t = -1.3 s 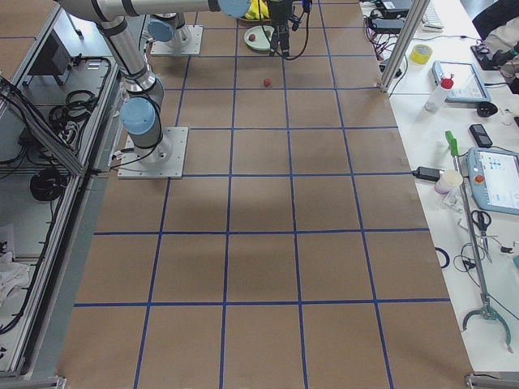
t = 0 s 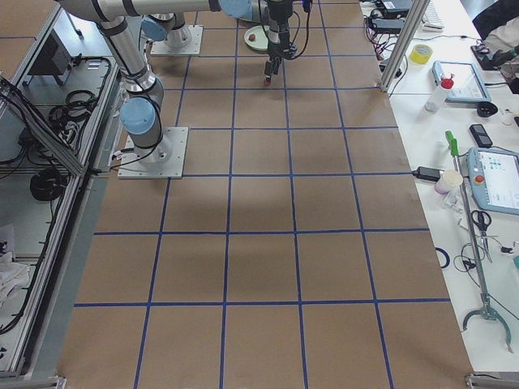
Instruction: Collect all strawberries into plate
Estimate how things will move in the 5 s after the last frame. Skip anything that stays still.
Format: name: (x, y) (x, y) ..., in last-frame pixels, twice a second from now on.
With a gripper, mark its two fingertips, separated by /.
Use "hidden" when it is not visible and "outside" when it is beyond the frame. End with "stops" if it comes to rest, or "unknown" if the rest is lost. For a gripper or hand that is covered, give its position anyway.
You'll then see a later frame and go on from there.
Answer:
red strawberry: (267, 82) (267, 82) (269, 78) (274, 72) hidden hidden (273, 38) stops
robot's left gripper: (274, 75)/(268, 82) (271, 78)/(264, 85) (268, 82)/(265, 85) (274, 75)/(272, 77) (285, 46)/(283, 49) (278, 30)/(278, 33) (271, 31)/(271, 33) (276, 17)/(277, 24) outside outside outside

